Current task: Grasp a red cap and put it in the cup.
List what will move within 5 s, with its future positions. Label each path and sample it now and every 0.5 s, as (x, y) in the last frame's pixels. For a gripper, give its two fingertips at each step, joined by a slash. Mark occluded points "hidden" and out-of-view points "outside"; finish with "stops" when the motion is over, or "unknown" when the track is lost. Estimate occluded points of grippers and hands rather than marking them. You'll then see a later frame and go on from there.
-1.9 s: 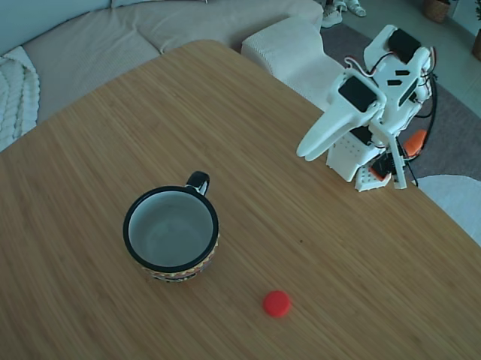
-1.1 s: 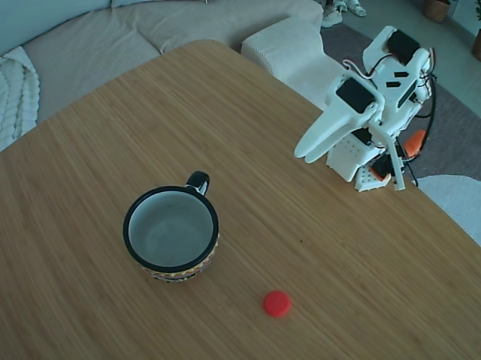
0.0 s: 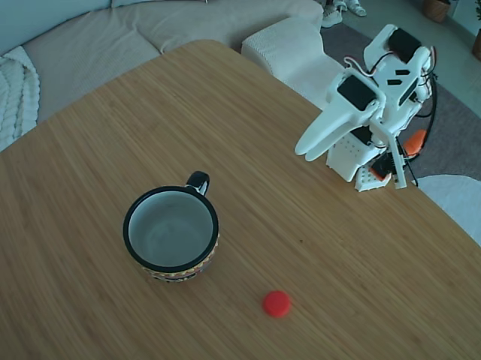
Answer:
gripper: (303, 158)/(308, 165) (298, 169)/(307, 171) (284, 191)/(296, 186) (278, 267)/(290, 244) (274, 275)/(291, 245) (275, 279)/(289, 248) (280, 283)/(293, 252) (283, 282)/(296, 251) (260, 286)/(277, 257) (264, 294)/(279, 263) (277, 296)/(290, 265)

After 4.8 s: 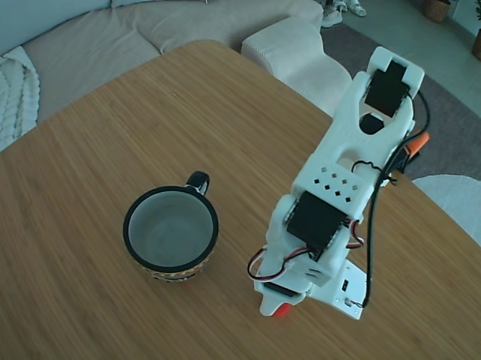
red bottle cap: (277, 304) (280, 301) (283, 299) (280, 301) (281, 301) (282, 301) (284, 300) hidden hidden hidden (233, 218)
gripper: (275, 296)/(288, 265) (278, 294)/(291, 263) (276, 292)/(289, 262) (283, 300)/(294, 269) (283, 302)/(294, 271) (283, 302)/(294, 271) (282, 304)/(289, 285) (280, 302)/(287, 285) (265, 292)/(275, 275) (267, 282)/(278, 264) (216, 222)/(234, 211)

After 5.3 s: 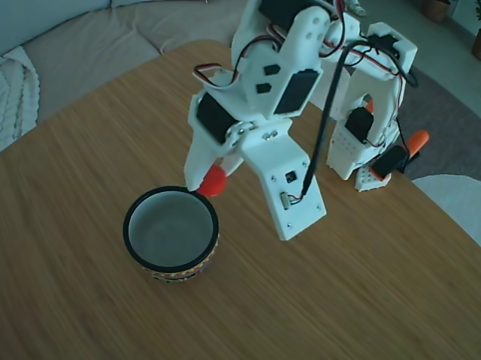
red bottle cap: (210, 181) (201, 168) (191, 188) (182, 206) (176, 224) (179, 235) (176, 248) stops
gripper: (200, 191)/(220, 184) (190, 175)/(211, 170) (178, 191)/(199, 185) (172, 216)/(192, 208) (166, 230)/(185, 222) (159, 230)/(191, 217) (164, 231)/(197, 217) (178, 234)/(209, 217) (181, 183)/(214, 177) (222, 122)/(248, 130) (266, 113)/(283, 123)

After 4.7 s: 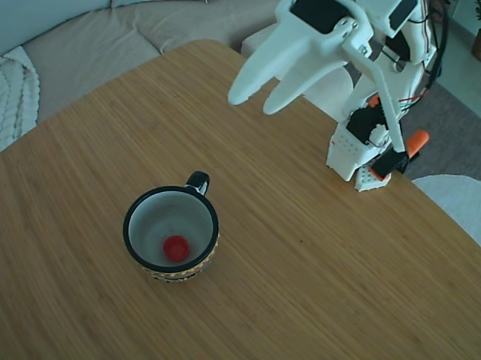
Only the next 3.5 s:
gripper: (250, 112)/(270, 122) (279, 118)/(293, 127) (303, 113)/(311, 125) (306, 130)/(313, 139) (296, 134)/(303, 145) (307, 141)/(310, 152) stops

